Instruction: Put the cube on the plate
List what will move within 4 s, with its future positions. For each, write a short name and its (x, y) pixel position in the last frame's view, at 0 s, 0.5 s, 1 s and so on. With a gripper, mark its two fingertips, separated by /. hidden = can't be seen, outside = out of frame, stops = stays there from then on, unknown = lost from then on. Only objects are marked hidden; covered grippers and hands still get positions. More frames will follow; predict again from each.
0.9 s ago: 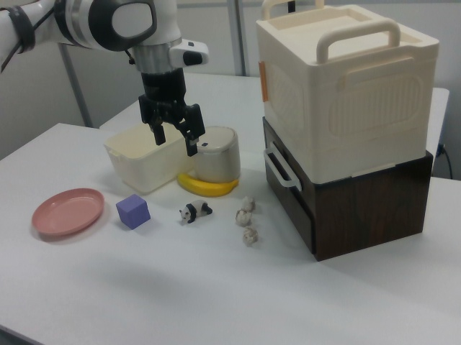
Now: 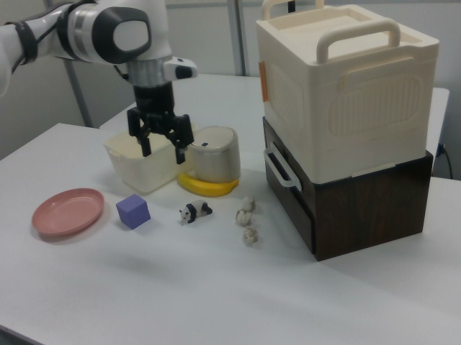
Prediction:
purple cube: (133, 211) (133, 211) (133, 211) (131, 209) (129, 208) (127, 206) (88, 196) (69, 199) (67, 212)
robot gripper: (147, 155)/(181, 162) (139, 171)/(169, 178) (132, 187)/(158, 193) (126, 193)/(149, 201) (121, 199)/(141, 209) (115, 205)/(133, 217) (78, 196)/(94, 205) (63, 186)/(82, 192) (64, 175)/(88, 179)

